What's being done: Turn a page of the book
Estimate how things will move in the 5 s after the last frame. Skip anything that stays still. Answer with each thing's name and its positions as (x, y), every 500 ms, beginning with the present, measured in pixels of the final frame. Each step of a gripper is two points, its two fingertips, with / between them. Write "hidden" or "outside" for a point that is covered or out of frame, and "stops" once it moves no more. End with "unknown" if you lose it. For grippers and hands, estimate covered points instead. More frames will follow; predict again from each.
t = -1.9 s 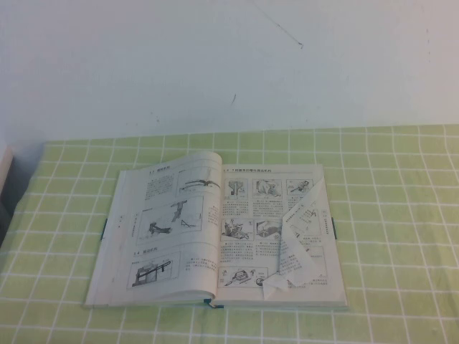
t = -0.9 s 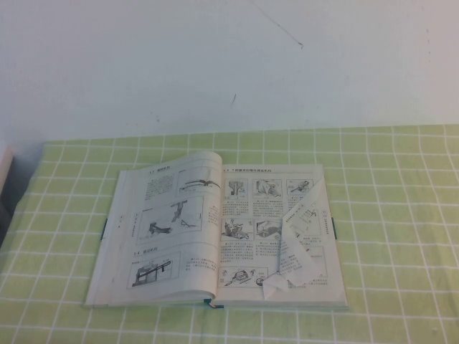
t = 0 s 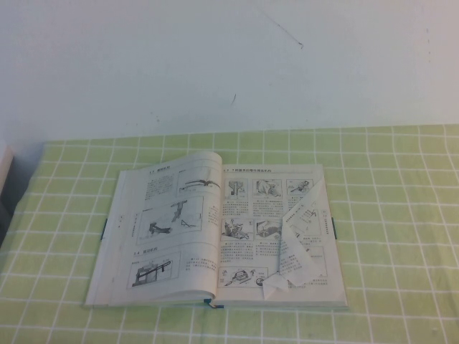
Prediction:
robot's left gripper: outside outside outside outside outside outside (117, 201)/(117, 201) (217, 193)/(217, 193) (220, 223)/(220, 223) stops
robot's right gripper: outside outside outside outside outside outside (438, 225)/(438, 225) (366, 206)/(366, 206) (322, 231)/(338, 230) (318, 240)/(335, 240) (319, 238)/(336, 238)

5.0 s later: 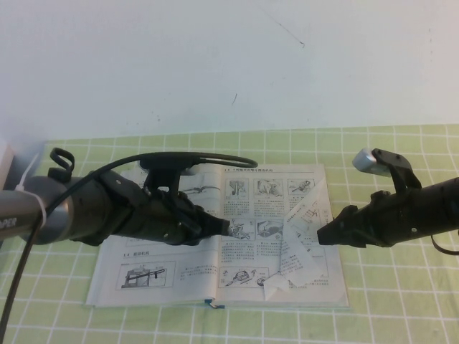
book page with folded corner: (275, 232) (275, 232) (275, 232) (275, 232) (275, 232) (274, 231) (273, 230) (270, 226) (267, 223) (267, 224) (269, 226)
robot's left gripper: (220, 226)/(220, 226) (216, 226)/(216, 226) (215, 230)/(215, 230) (216, 230)/(216, 230) (216, 230)/(216, 230) (216, 229)/(216, 229) (216, 229)/(216, 229) (231, 228)/(231, 228) (324, 261)/(324, 261) (359, 288)/(359, 288) (342, 257)/(342, 257)
robot's right gripper: (319, 238)/(336, 238) (320, 237)/(337, 238) (322, 236)/(339, 237) (323, 234)/(340, 234) (318, 234)/(335, 233) (311, 230)/(326, 229) (301, 224)/(314, 226) (294, 226)/(307, 229) (287, 209)/(297, 212) (286, 202)/(296, 205) (286, 202)/(296, 205)

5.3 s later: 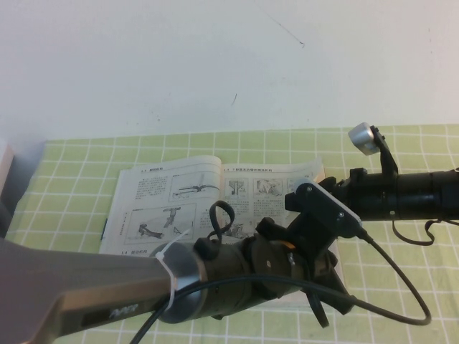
book page with folded corner: (269, 226) (269, 226) (266, 225) (265, 224) (258, 219) (249, 213) (242, 213) (235, 211) (215, 211) (173, 226) (171, 230)
robot's left gripper: (342, 260)/(342, 260) (328, 253)/(328, 253) (304, 247)/(304, 247) (303, 247)/(303, 247) (282, 244)/(282, 244) (259, 220)/(259, 220) (234, 224)/(234, 224) (218, 218)/(218, 218) (204, 207)/(204, 207) (189, 173)/(189, 173) (230, 138)/(230, 138)
robot's right gripper: (286, 202)/(296, 205) (283, 202)/(293, 205) (299, 176)/(309, 178) (323, 240)/(323, 240) (318, 256)/(318, 256) (318, 256)/(318, 256) (309, 242)/(309, 242) (276, 235)/(276, 235) (262, 227)/(262, 227) (234, 222)/(234, 222) (285, 184)/(285, 184)

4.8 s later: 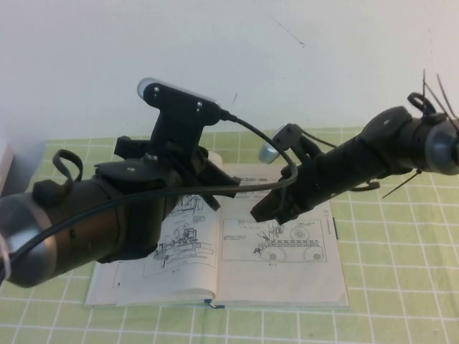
robot's left gripper: (206, 151)/(206, 151) (258, 118)/(258, 118) (201, 87)/(201, 87) (217, 159)/(217, 159) (194, 213)/(194, 213) (185, 233)/(185, 233) (214, 162)/(214, 162) (229, 97)/(229, 97) (223, 94)/(223, 94) (209, 89)/(209, 89) (195, 86)/(195, 86)
robot's right gripper: (255, 213)/(255, 213) (355, 139)/(356, 139) outside outside outside outside outside outside outside outside outside

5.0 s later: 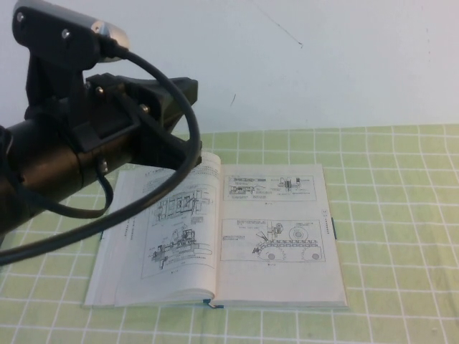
robot's left gripper: (195, 86)/(195, 86) outside outside outside outside (4, 339)/(4, 339) stops

